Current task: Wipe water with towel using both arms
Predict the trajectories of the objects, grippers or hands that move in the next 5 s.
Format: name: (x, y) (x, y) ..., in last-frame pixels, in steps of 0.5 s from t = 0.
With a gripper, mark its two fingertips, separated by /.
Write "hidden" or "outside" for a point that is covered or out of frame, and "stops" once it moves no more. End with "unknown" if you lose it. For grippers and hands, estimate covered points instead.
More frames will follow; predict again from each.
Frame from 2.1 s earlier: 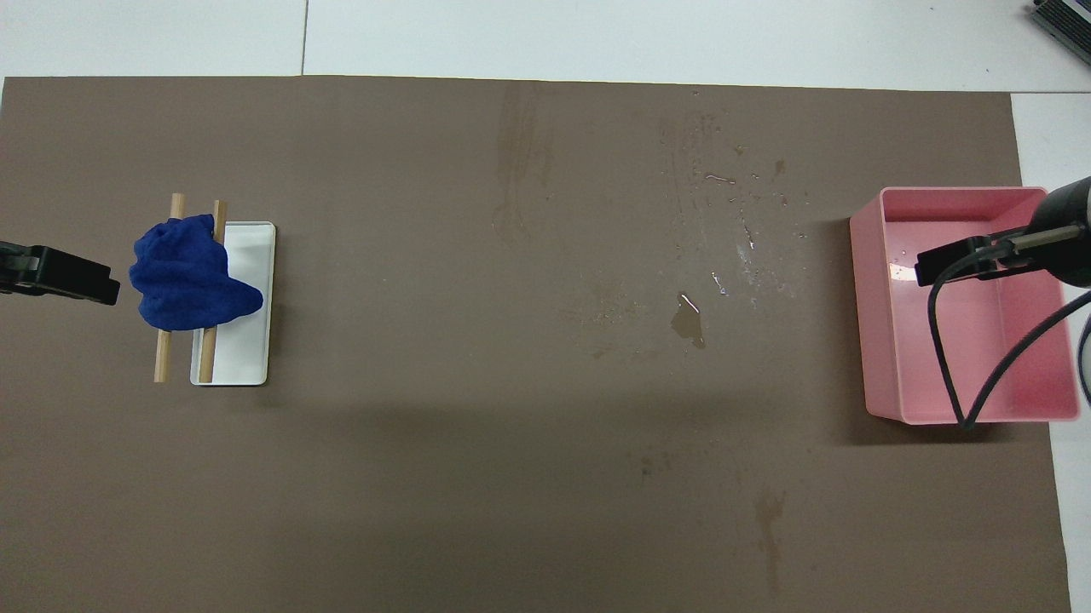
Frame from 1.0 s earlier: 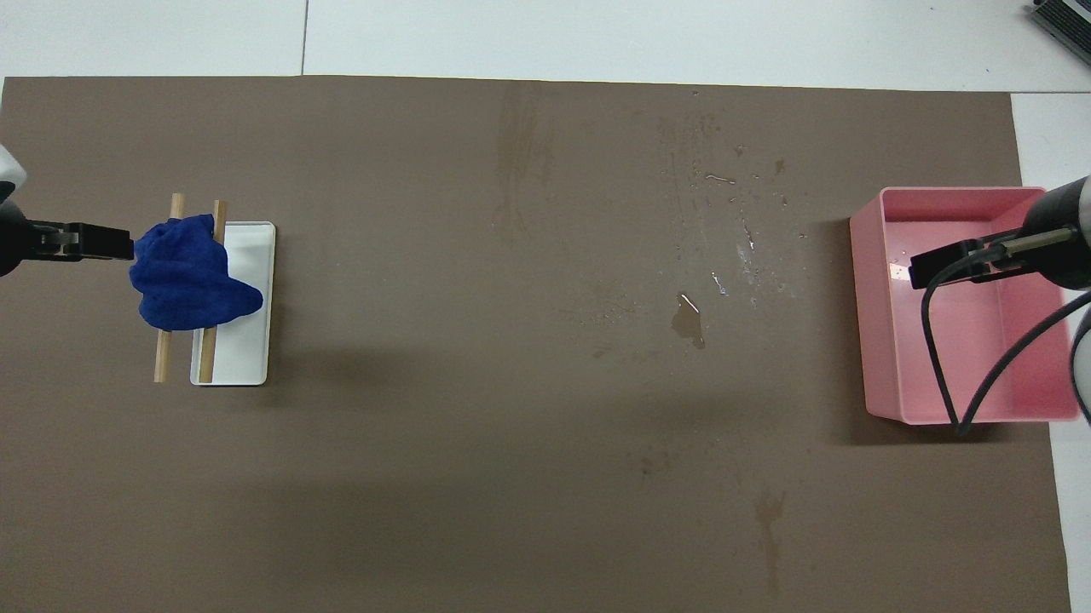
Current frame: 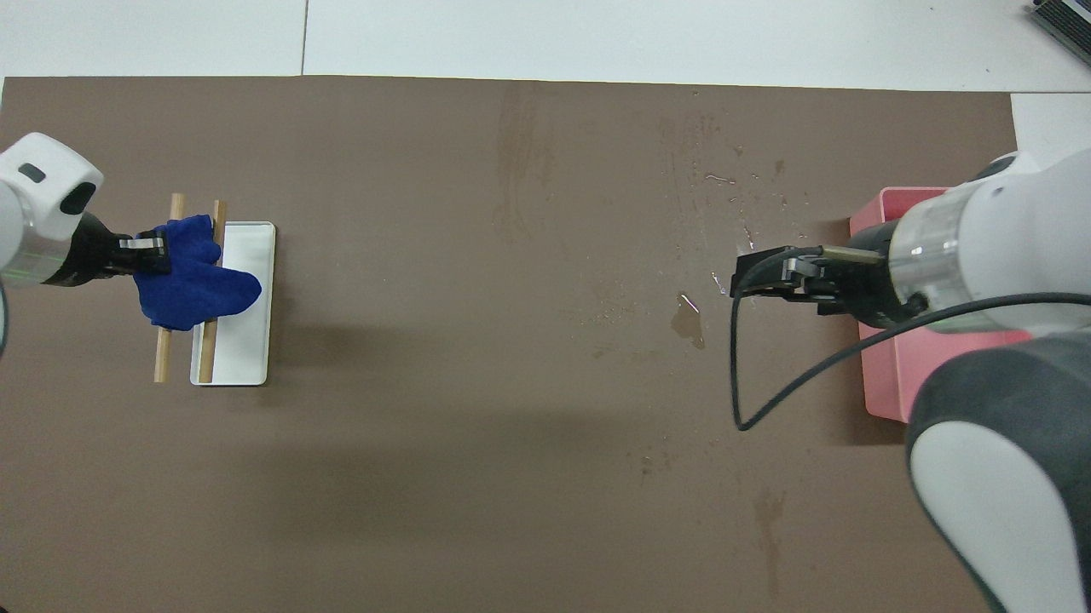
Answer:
blue towel: (193, 276) (276, 253) (384, 252) (493, 245) (567, 260) (572, 250) (580, 291) (588, 340) (642, 339) (676, 337) (683, 306)
robot's left gripper: (160, 263)/(151, 264) (226, 217)/(222, 226) (365, 208)/(364, 219) (495, 220)/(495, 231) (557, 222)/(558, 233) (567, 208)/(570, 218) (567, 220)/(572, 243) (474, 166)/(462, 252) (359, 201)/(292, 241) (241, 261)/(156, 252) (149, 277)/(56, 268)
robot's right gripper: (823, 305)/(742, 288) (718, 305)/(669, 239) (611, 293)/(598, 207) (581, 284)/(581, 201) (584, 273)/(587, 191) (579, 245)/(577, 219) (578, 268)/(573, 255) (617, 336)/(605, 333) (684, 350)/(674, 353) (676, 338)/(667, 343) (698, 303)/(690, 309)

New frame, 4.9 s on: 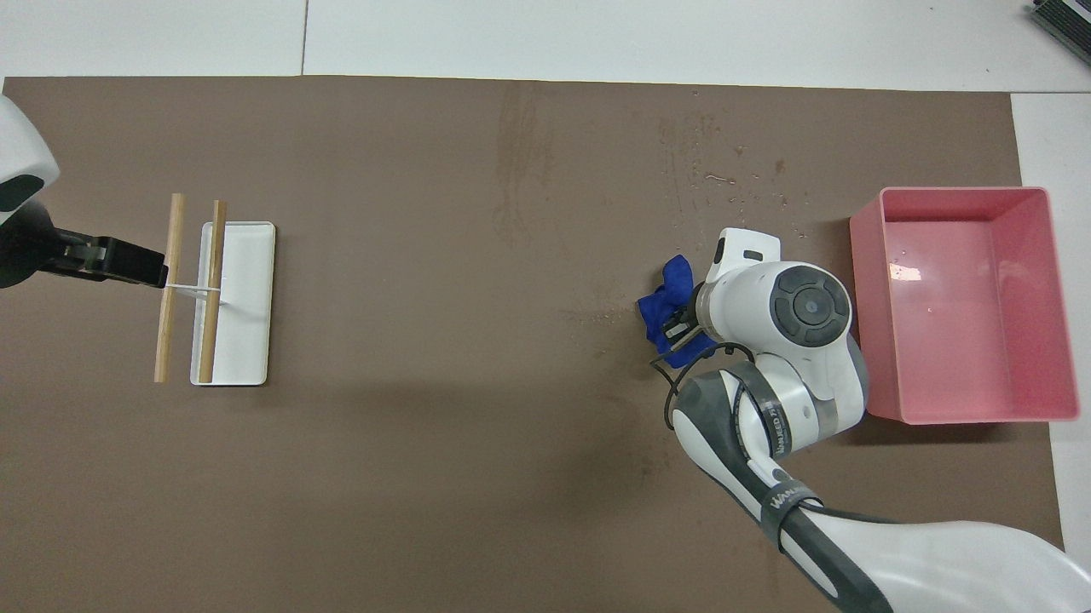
blue towel: (682, 312) (686, 281) (685, 249) (687, 226) (698, 207) (771, 214) (946, 247) (987, 283) (931, 315) stops
robot's left gripper: (155, 274)/(61, 264) (138, 286)/(42, 277) (132, 300)/(34, 290) stops
robot's right gripper: (695, 308)/(686, 314) (705, 272)/(697, 279) (699, 242)/(691, 249) (695, 225)/(687, 231) (713, 202)/(704, 209) (788, 218)/(777, 225) (986, 242)/(976, 252) (1044, 266)/(1008, 301) (1084, 285)/(1017, 335) (990, 336)/(905, 372) (973, 336)/(887, 367)

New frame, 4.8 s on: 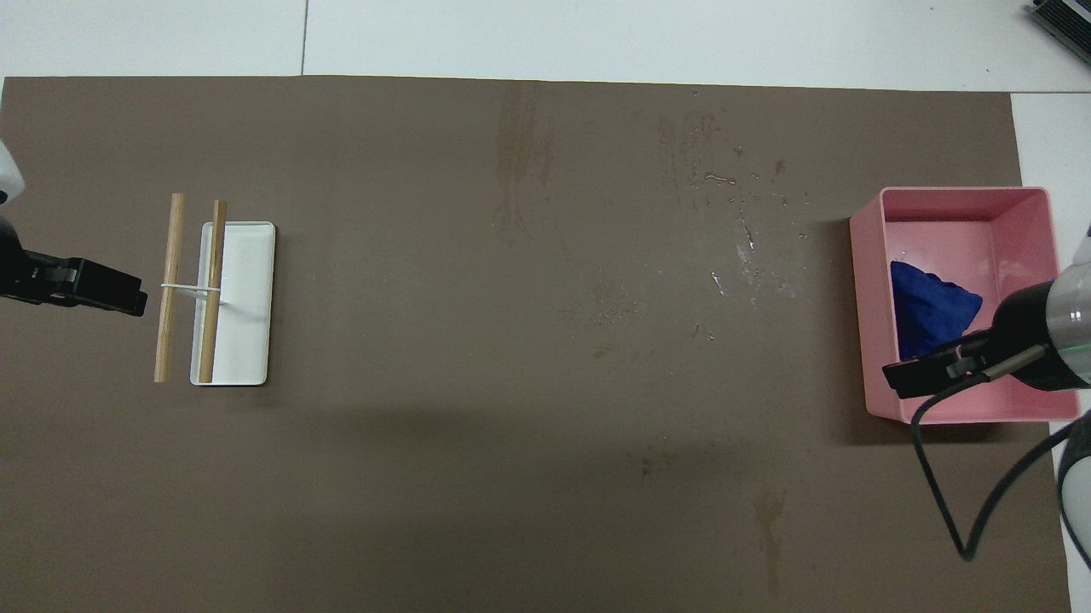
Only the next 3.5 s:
robot's right gripper: (980, 347)/(895, 378) (936, 327)/(848, 357) (945, 281)/(857, 309) (939, 303)/(852, 327) (957, 309)/(870, 330) (957, 308)/(870, 329) (962, 309)/(872, 323) (966, 298)/(875, 312)

